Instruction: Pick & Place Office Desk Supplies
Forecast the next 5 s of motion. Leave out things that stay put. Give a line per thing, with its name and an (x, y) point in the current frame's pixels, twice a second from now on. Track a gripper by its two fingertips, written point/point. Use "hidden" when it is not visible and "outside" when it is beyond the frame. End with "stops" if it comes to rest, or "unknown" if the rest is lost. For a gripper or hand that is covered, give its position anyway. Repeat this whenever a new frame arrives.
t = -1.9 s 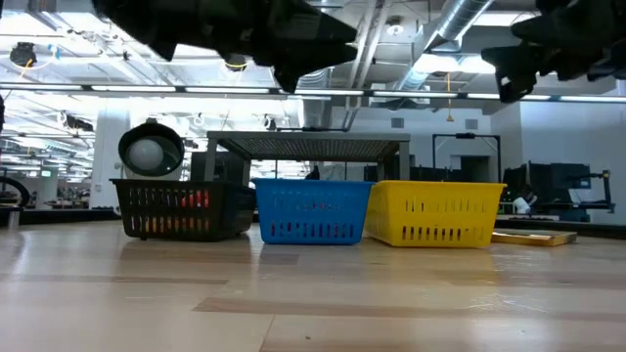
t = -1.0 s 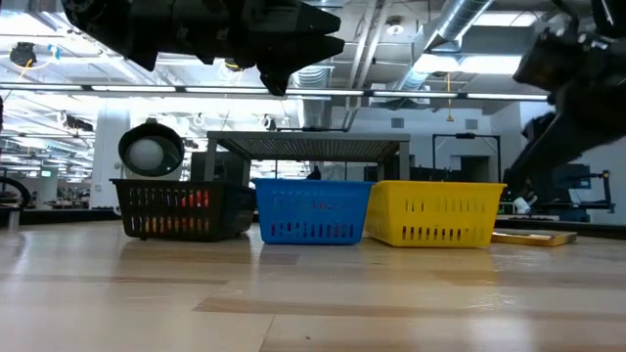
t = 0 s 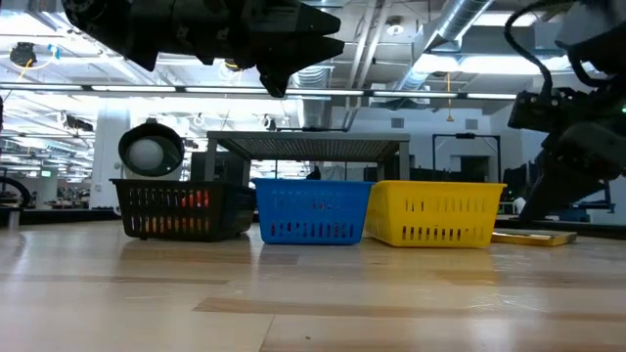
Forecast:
Crayola crayon box: (529, 237) (559, 239) (588, 242) (611, 244) stops
robot's right gripper: (521, 221)/(521, 221) (549, 244)/(549, 244) outside (588, 180)/(588, 180) (592, 138)/(578, 149) (596, 102)/(565, 133) (595, 88)/(557, 126) (594, 86)/(557, 124) outside/(526, 48) (582, 87)/(546, 113) (613, 153)/(590, 161)

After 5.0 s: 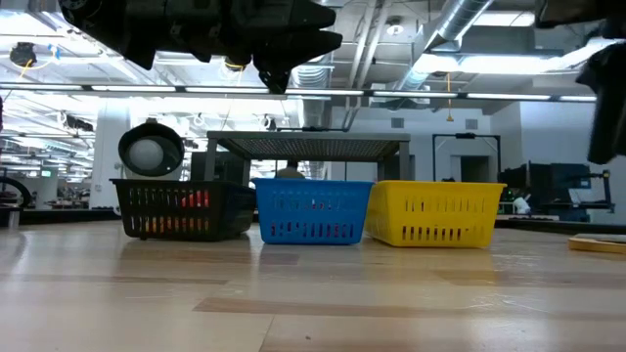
robot's left gripper: (337, 38)/(330, 19) (327, 55)/(318, 36) (316, 12)/outside stops
robot's right gripper: (613, 153)/(590, 161) (616, 193)/(608, 175) outside outside outside outside outside outside outside outside outside

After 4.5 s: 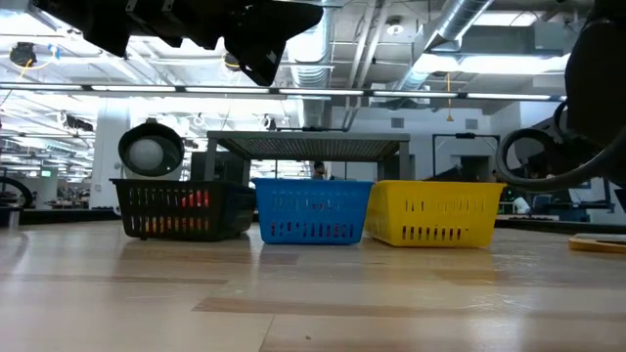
Crayola crayon box: (611, 244) (611, 244) (611, 244) (611, 244) (611, 244) (611, 244) (605, 244) (599, 237) (595, 223) (593, 208) (592, 187)
robot's right gripper: outside outside outside outside outside outside/(623, 232) outside outside (611, 198)/(611, 198) outside outside

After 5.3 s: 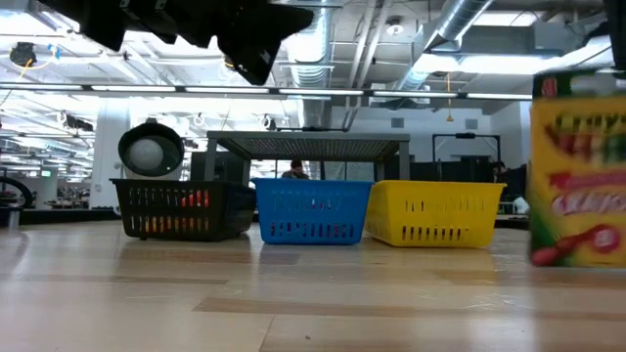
Crayola crayon box: (588, 170) (515, 70) (424, 85) (396, 104) (418, 145) (402, 146) (403, 164) (407, 163) (407, 173) (416, 183) (419, 216)
yellow plastic basket: (433, 213) (433, 213) (433, 213) (433, 213) (433, 213) (433, 213) (418, 188) (421, 206) (423, 213) stops
robot's left gripper: (307, 17)/outside outside outside outside outside stops
robot's right gripper: outside outside (440, 34)/(440, 34) (409, 61)/(409, 61) (424, 102)/(424, 102) (410, 104)/(410, 104) (411, 122)/(411, 122) (417, 126)/(417, 126) (414, 131)/(414, 131) (432, 147)/(431, 146) (446, 150)/(436, 140)

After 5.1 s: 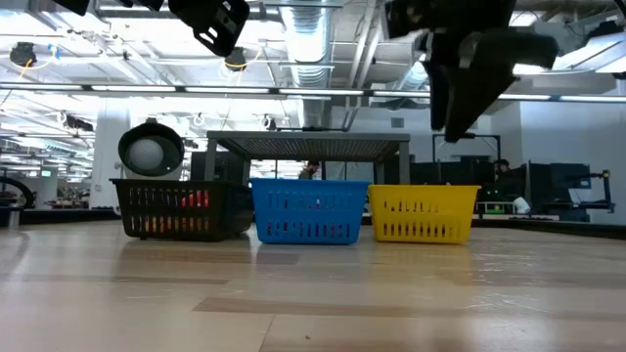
robot's left gripper: outside outside outside outside outside outside outside outside outside outside (213, 54)/(204, 40)
robot's right gripper: (447, 143)/(435, 132) outside outside outside outside outside outside/(446, 5) outside outside outside outside

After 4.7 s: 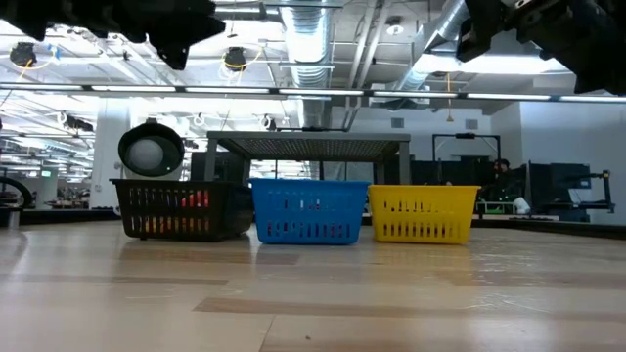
black plastic basket: (185, 209) (185, 209) (185, 209) (185, 209) (185, 209) (185, 209) (186, 209) (187, 209) (186, 202) (184, 191) (176, 189)
robot's left gripper: (223, 22)/(214, 7) (202, 72)/(192, 56) (202, 135)/(191, 125) (182, 156)/(169, 147) (179, 167)/(167, 160) (175, 201)/(162, 200) (179, 202)/(168, 200) (177, 201)/(177, 201) (170, 203)/(169, 203) (179, 172)/(178, 172) (170, 171)/(170, 171)
robot's right gripper: outside outside outside outside outside outside outside/(445, 2) stops

